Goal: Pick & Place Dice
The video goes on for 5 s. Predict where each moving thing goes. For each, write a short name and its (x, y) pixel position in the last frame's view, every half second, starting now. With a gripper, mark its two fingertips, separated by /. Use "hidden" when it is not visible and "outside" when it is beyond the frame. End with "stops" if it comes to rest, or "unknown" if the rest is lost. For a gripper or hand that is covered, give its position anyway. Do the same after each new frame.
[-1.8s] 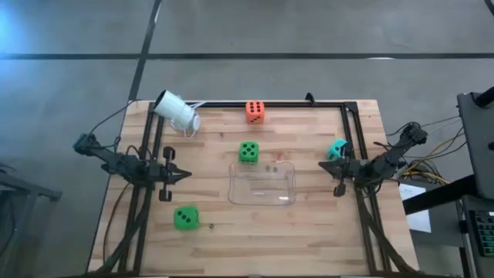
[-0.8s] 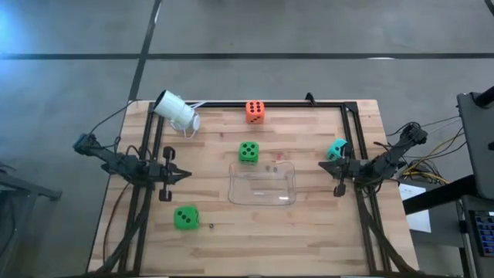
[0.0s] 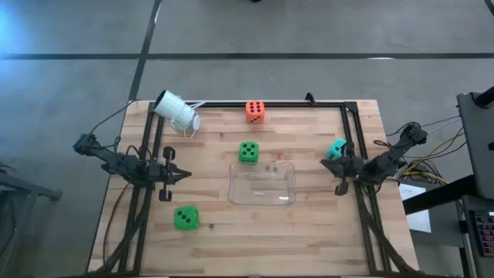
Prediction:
robot's right gripper: (322, 160)/(322, 160) (345, 135)/(345, 135) (342, 131)/(342, 131) (342, 144)/(342, 144) (341, 145)/(341, 145) (338, 141)/(338, 141) (339, 136)/(339, 136) (338, 140)/(338, 140) (337, 146)/(339, 144) (336, 147)/(346, 136) (332, 148)/(347, 135)

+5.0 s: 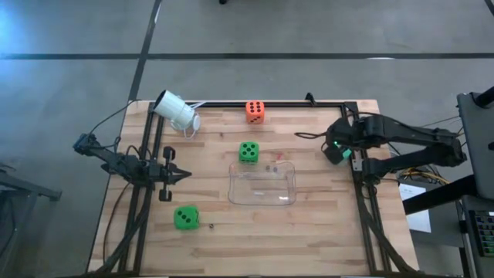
teal die: (339, 151) (339, 151) (339, 151) (339, 151) (332, 151) (325, 151) stops
robot's right gripper: (332, 148)/(347, 135) (334, 151)/(350, 139) (333, 157)/(347, 144) (334, 155)/(347, 142) (322, 154)/(335, 142) (323, 154)/(334, 141) (322, 157)/(332, 143) (319, 157)/(329, 144) stops

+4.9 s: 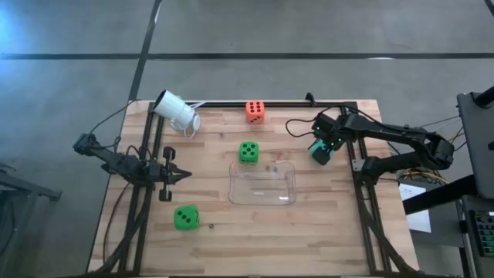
teal die: (321, 151) (321, 151) (318, 147) (314, 142) (307, 145) (296, 158) (285, 172) (280, 178) stops
robot's right gripper: (319, 155)/(328, 145) (319, 154)/(328, 144) (320, 148)/(329, 138) (316, 139)/(324, 127) (304, 154)/(308, 139) (286, 172)/(287, 157) (282, 183)/(283, 167) (281, 183)/(282, 167) (281, 185)/(282, 170) stops

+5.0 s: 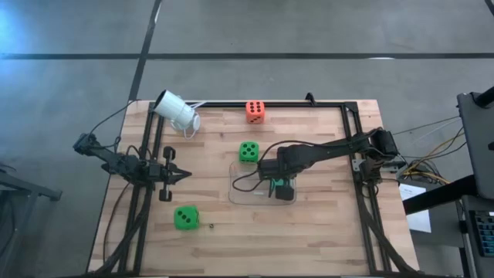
robot's left gripper: (192, 174)/(192, 175) (192, 174)/(192, 175) (192, 174)/(192, 175) (192, 174)/(192, 175) (192, 174)/(192, 175) (192, 174)/(192, 175) (185, 169)/(185, 170) (187, 175)/(187, 176) (190, 195)/(190, 196) (184, 207)/(184, 207) (183, 204)/(183, 205)
robot's right gripper: (280, 187)/(281, 169) (279, 187)/(280, 167) (273, 184)/(275, 164) (279, 178)/(280, 156) (285, 188)/(284, 165) (293, 184)/(291, 160) (295, 183)/(294, 159) (292, 183)/(291, 159) stops

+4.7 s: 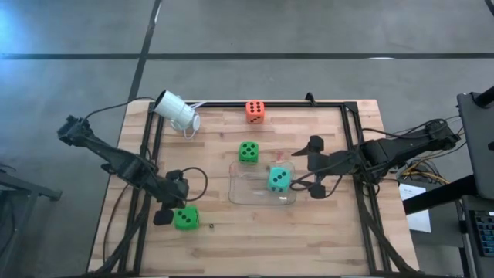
robot's left gripper: (184, 207)/(184, 207) (179, 198)/(179, 198) (185, 201)/(185, 202) (184, 203)/(185, 215) (184, 203)/(187, 223) (182, 202)/(184, 224) (182, 205)/(185, 227) (183, 202)/(185, 224) (185, 204)/(186, 227) stops

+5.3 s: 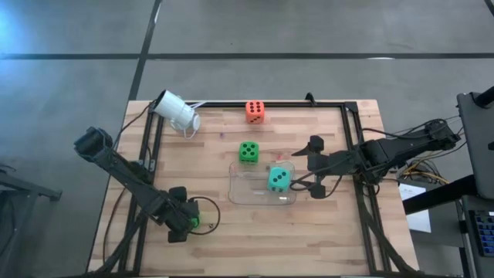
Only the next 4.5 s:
green die: (187, 218) (188, 217) (191, 215) (207, 201) (235, 179) (251, 178) stops
robot's left gripper: (187, 206)/(187, 228) (188, 206)/(189, 226) (190, 205)/(191, 223) (203, 190)/(206, 210) (232, 169)/(232, 189) (248, 167)/(247, 186) (252, 167)/(250, 185) (253, 168)/(252, 185) (253, 166)/(252, 186) (254, 163)/(254, 184)

